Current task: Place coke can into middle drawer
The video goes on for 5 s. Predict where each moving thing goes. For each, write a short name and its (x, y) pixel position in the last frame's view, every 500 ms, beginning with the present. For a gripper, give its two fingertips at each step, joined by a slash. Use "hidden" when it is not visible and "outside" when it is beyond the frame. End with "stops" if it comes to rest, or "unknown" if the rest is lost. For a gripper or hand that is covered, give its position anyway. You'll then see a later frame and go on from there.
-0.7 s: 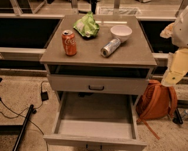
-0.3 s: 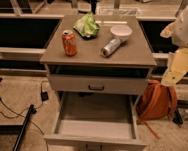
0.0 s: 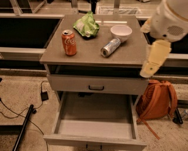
red coke can: (69, 43) (69, 43) (69, 43) (69, 43) (69, 43) (69, 44) (69, 45) (70, 46) (73, 48) (77, 53) (77, 71)
robot gripper: (145, 75)/(142, 30) (107, 55)/(107, 18) (79, 45)/(80, 17) (62, 42)/(64, 21) (56, 42)/(60, 24) (58, 42)/(62, 28) (61, 43)/(64, 32) (63, 44)/(66, 34) (67, 47)/(67, 34) (70, 54)/(68, 39) (72, 72)/(70, 58)

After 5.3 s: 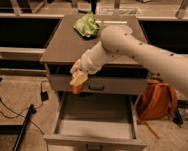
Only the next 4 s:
red coke can: (77, 83) (84, 97) (87, 103) (90, 106) (98, 111) (105, 117) (109, 119) (110, 120) (111, 121)
robot gripper: (73, 84)/(72, 72) (80, 99)/(80, 86) (83, 105)/(83, 93) (86, 107)/(87, 96) (94, 112)/(94, 102) (102, 117)/(101, 107) (107, 122)/(106, 107) (111, 125)/(108, 103) (115, 129)/(111, 100)

